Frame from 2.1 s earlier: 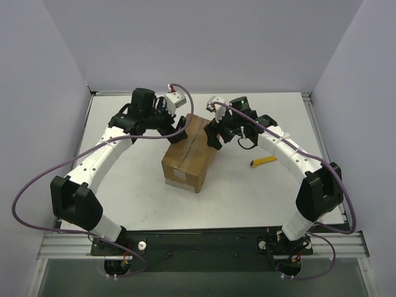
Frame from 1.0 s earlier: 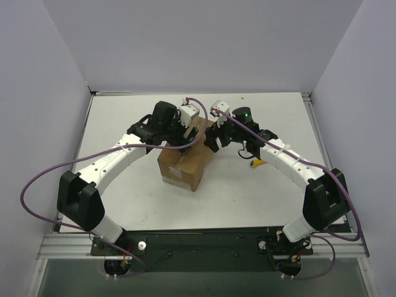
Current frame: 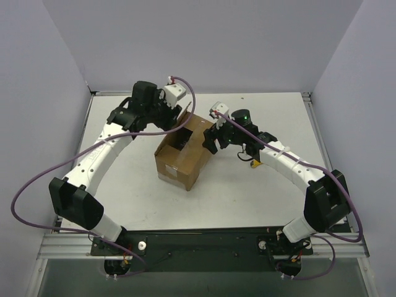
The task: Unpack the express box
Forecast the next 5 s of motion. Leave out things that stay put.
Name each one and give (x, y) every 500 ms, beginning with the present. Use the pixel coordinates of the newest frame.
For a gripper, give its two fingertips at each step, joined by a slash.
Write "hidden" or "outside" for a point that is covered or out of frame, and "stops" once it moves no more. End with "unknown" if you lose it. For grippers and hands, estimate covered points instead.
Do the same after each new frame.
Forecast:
robot's left gripper: (165, 114)/(176, 123) (130, 113)/(144, 118) (173, 122)/(187, 137) (168, 119)/(182, 133) (159, 117)/(166, 119) (180, 120)/(192, 130) (170, 120)/(183, 129) (172, 128)/(174, 127) (174, 131)/(174, 129) stops
robot's right gripper: (204, 145)/(214, 135) (204, 146)/(215, 136) (205, 146)/(215, 136) (205, 146)/(215, 136) (205, 146)/(215, 135) (205, 146)/(215, 135) (204, 145)/(215, 135) (205, 146)/(215, 136) (203, 142)/(212, 130) (176, 139)/(184, 126) (190, 146)/(198, 133)

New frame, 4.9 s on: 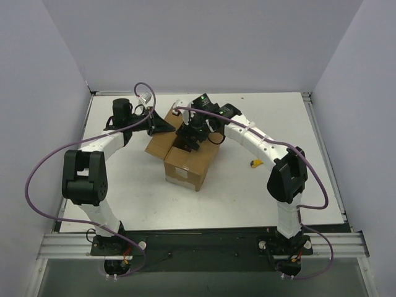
brown cardboard box: (187, 150) (188, 150) (187, 149) (188, 150) (190, 151) (193, 153) (196, 155) (199, 155) (201, 154) (201, 157) (200, 160)
red 3D toothpaste carton: hidden (189, 152) (189, 152) (188, 152) (189, 153) (192, 156) (194, 158) (197, 158) (199, 158) (199, 162) (198, 164)
silver and red toothpaste carton: hidden hidden (199, 155) (199, 155) (200, 156) (202, 159) (206, 160) (210, 161) (212, 161) (211, 165) (210, 167)
robot's left gripper: (175, 129)/(175, 128) (176, 130)/(176, 129) (175, 130)/(175, 129) (175, 131)/(175, 130) (175, 130)/(175, 130) (180, 134)/(181, 134) (182, 136)/(183, 135) (186, 139)/(187, 138) (186, 139)/(186, 138) (186, 141)/(187, 141) (187, 142)/(187, 142)
robot's right gripper: (189, 146)/(197, 133) (204, 142)/(214, 128) (218, 153)/(226, 141) (216, 160)/(223, 150) (213, 143)/(220, 132) (201, 142)/(206, 128) (209, 132)/(214, 117) (220, 124)/(228, 110) (221, 122)/(232, 109) (232, 107)/(243, 104) (227, 99)/(230, 98)

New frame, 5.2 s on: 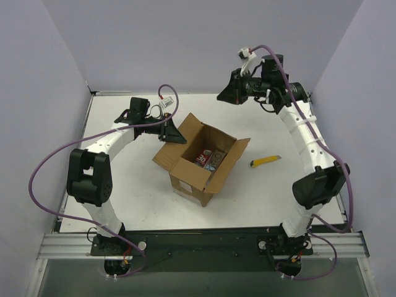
brown cardboard box: (200, 160) (201, 158) (203, 156) (203, 157) (205, 156) (204, 153) (204, 151) (204, 150) (204, 149) (201, 155) (206, 159)
silver and red toothpaste carton: (210, 167) (210, 166) (212, 166) (212, 166) (213, 166) (214, 164) (213, 164) (211, 165) (210, 165) (208, 170) (215, 175)
robot's left gripper: (187, 142)/(187, 142) (187, 141)/(187, 141) (188, 141)/(189, 141) (189, 141)/(190, 141) (194, 139)/(194, 138) (193, 134)/(194, 134) (192, 132)/(193, 132) (191, 131)/(192, 131) (190, 129)/(190, 129) (190, 136)/(191, 137) (198, 140)/(198, 139)
robot's right gripper: (216, 98)/(216, 98) (209, 139)/(209, 139) (226, 118)/(226, 118) (224, 126)/(224, 126) (207, 146)/(208, 144) (202, 163)/(203, 162) (187, 171)/(188, 167) (179, 181)/(185, 164) (184, 171)/(191, 157) (209, 153)/(210, 139) (211, 172)/(206, 158)

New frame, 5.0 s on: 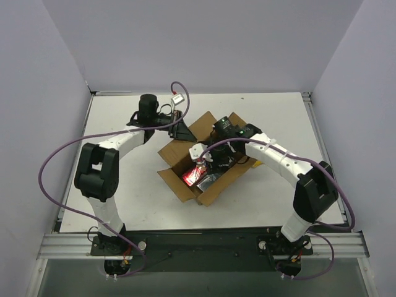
brown cardboard box: (206, 159) (211, 160) (213, 162) (215, 164) (207, 154) (202, 146) (202, 146) (202, 146) (202, 148) (203, 146) (207, 151)
red 3D toothpaste carton: (200, 170) (204, 174) (205, 173) (206, 173) (206, 143) hidden (307, 150) (301, 157) (299, 158) stops
silver and red toothpaste carton: (215, 175) (218, 178) (218, 180) (217, 183) hidden (206, 155) (204, 154) (204, 155) (201, 157) (198, 154) (197, 155)
robot's left gripper: (198, 140)/(198, 139) (203, 141)/(203, 141) (201, 143)/(201, 143) (204, 145)/(204, 144) (197, 133)/(198, 133) (187, 129)/(188, 129) (185, 129)/(186, 129) (186, 130)/(187, 130) (188, 131)/(189, 131) (191, 129)/(191, 129) (195, 128)/(195, 128)
robot's right gripper: (211, 172)/(206, 158) (207, 180)/(201, 167) (204, 183)/(198, 174) (205, 171)/(205, 170) (205, 148)/(205, 146) (261, 97)/(262, 96) (300, 125)/(302, 125) (298, 151)/(300, 151) (287, 149)/(299, 149) (233, 100)/(241, 93) (214, 156)/(215, 151)

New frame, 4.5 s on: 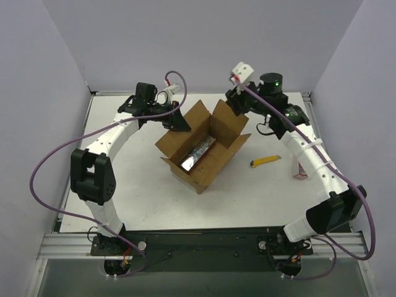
brown cardboard box: (203, 146) (208, 152) (212, 153) (209, 150) (209, 150) (213, 157) (215, 161) (216, 158) (214, 155) (211, 153) (208, 145)
silver and red toothpaste carton: (198, 153) (197, 155) (203, 163) (209, 169) (212, 174) (216, 180) (218, 181) (215, 177) (215, 165) (217, 152) (205, 160)
robot's left gripper: (191, 129)/(192, 129) (196, 129)/(196, 130) (201, 133)/(202, 134) (202, 132)/(202, 132) (202, 131)/(202, 131) (206, 140)/(206, 140) (206, 141)/(206, 141) (207, 142)/(207, 142) (206, 137)/(206, 137) (203, 136)/(204, 136) (195, 128)/(196, 128)
robot's right gripper: (227, 101)/(234, 93) (216, 158)/(216, 152) (216, 164)/(213, 149) (214, 169)/(208, 148) (215, 173)/(208, 156) (216, 189)/(210, 178) (212, 184)/(211, 182) (216, 181)/(216, 180) (217, 170)/(216, 169) (223, 157)/(223, 156) (225, 116)/(225, 116)

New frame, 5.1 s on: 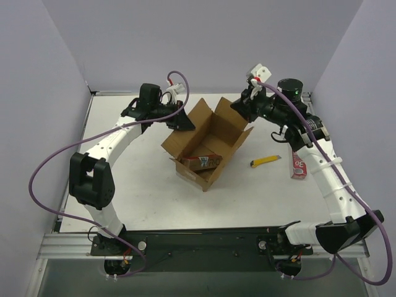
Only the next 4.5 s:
brown cardboard box: (207, 142) (207, 143) (206, 144) (206, 146) (203, 143) (192, 138) stops
silver and red toothpaste carton: (201, 163) (202, 163) (201, 164) (202, 156) (220, 109) (271, 102) (281, 138) (285, 157) stops
robot's left gripper: (195, 127)/(196, 128) (196, 128)/(197, 128) (197, 128)/(197, 129) (196, 129)/(197, 130) (193, 128)/(193, 128) (177, 124)/(178, 124) (178, 125)/(178, 125) (177, 127)/(178, 127) (176, 116)/(188, 115) (123, 80)/(139, 80)
robot's right gripper: (230, 105)/(230, 105) (205, 148)/(207, 137) (201, 171)/(200, 160) (202, 158)/(202, 158) (216, 98)/(216, 98) (280, 107)/(280, 107) (289, 144)/(289, 144) (280, 148)/(293, 148) (278, 124)/(300, 127) (293, 96)/(319, 101)

